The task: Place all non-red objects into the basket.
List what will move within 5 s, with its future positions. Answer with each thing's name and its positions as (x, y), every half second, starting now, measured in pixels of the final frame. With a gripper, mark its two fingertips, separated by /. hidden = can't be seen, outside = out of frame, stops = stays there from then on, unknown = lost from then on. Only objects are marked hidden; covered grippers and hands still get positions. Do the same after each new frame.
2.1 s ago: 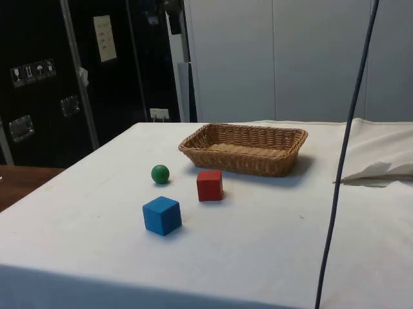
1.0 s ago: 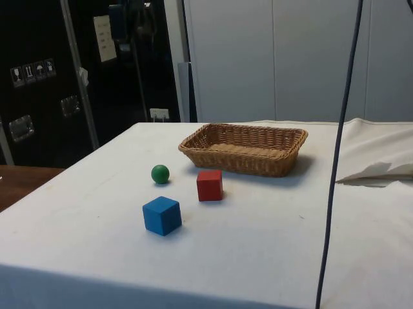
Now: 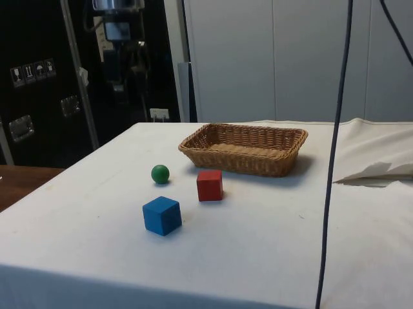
black two-finger gripper: (121, 103)/(143, 93) (128, 122)/(147, 112) (135, 138)/(152, 126) (140, 153)/(156, 140) (145, 166)/(158, 153) (150, 177)/(161, 164) (152, 183)/(162, 169) (153, 184)/(163, 170) (154, 184)/(163, 170) (155, 185)/(163, 173) (156, 179)/(163, 170)

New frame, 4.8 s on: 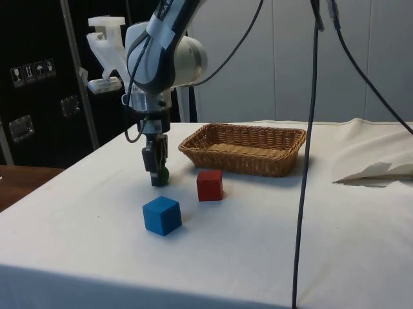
green ball: (160, 174) (161, 158) (162, 141) (169, 130) (183, 122) (202, 119) (219, 124) (222, 132) (227, 142) (231, 150) (227, 152)
black two-finger gripper: (156, 185)/(163, 176) (157, 168)/(163, 160) (157, 151)/(164, 144) (165, 140)/(171, 133) (180, 132)/(185, 125) (199, 129)/(203, 122) (217, 133)/(220, 126) (220, 142)/(222, 135) (221, 148)/(224, 139) (220, 145)/(223, 134) (220, 133)/(223, 123)

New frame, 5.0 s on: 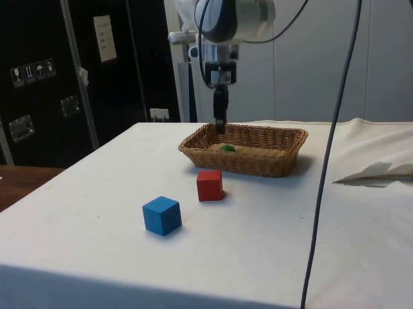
black two-finger gripper: (220, 133)/(223, 123) (220, 114)/(223, 106) (216, 100)/(219, 93) (216, 98)/(219, 90) (214, 92)/(217, 85) (212, 93)/(215, 85) (209, 104)/(213, 95) (204, 124)/(209, 113) (200, 142)/(206, 129) (197, 155)/(203, 141) (197, 168)/(203, 153)

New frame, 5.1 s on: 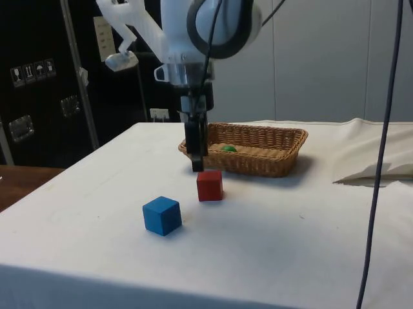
red cube: (210, 185) (210, 185) (210, 185) (210, 185) (209, 186) (210, 180) (213, 163) (217, 146) (225, 131) (239, 125) (251, 124)
black two-finger gripper: (198, 171)/(203, 155) (201, 183)/(206, 166) (204, 190)/(208, 173) (205, 196)/(209, 178) (205, 200)/(209, 182) (207, 194)/(210, 178) (210, 176)/(214, 161) (215, 158)/(218, 145) (223, 141)/(226, 130) (236, 135)/(239, 124) (249, 134)/(251, 124)

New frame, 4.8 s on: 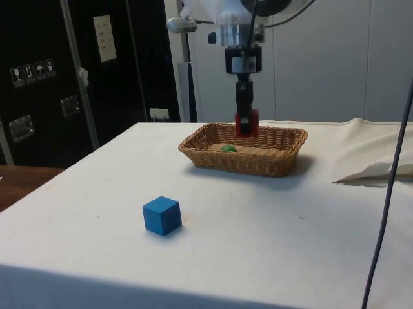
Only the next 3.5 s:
red cube: (247, 124) (257, 124) (261, 134) (265, 144) (263, 145) stops
black two-finger gripper: (245, 134)/(247, 124) (256, 134)/(257, 124) (259, 144)/(260, 134) (262, 154)/(264, 143) (260, 150)/(262, 137) (259, 145)/(261, 132) (246, 131)/(249, 119) (234, 117)/(237, 106)

